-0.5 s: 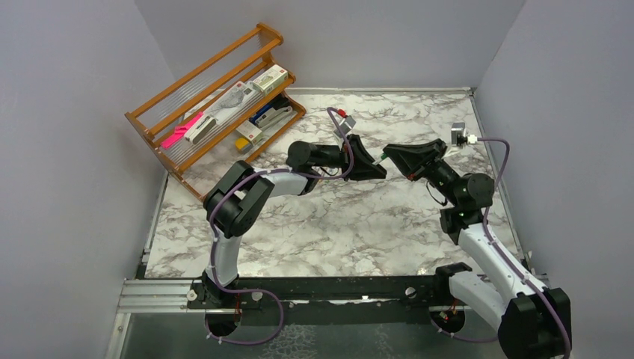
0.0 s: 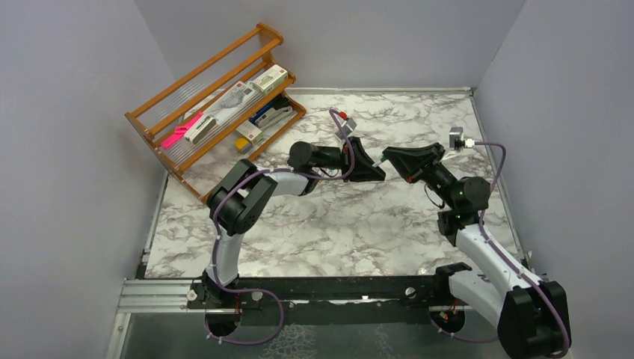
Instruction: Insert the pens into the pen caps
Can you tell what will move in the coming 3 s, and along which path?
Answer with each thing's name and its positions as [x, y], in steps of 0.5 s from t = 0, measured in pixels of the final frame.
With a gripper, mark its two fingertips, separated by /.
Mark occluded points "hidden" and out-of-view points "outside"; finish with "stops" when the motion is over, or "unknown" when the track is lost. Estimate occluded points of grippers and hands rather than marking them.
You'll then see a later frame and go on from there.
white pen with green cap: [374, 167] [358, 158] [348, 155] hidden [355, 171] stops
robot's left gripper: [386, 174]/[385, 175] [365, 159]/[365, 160] [349, 161]/[351, 161] [335, 160]/[340, 161] [332, 160]/[340, 163] [334, 137]/[358, 146] [326, 140]/[351, 149]
robot's right gripper: [383, 152]/[384, 151] [381, 172]/[386, 170] [383, 185]/[387, 184] [383, 188]/[386, 187] [383, 189]/[386, 189] [385, 193]/[390, 194] [388, 193]/[394, 194]

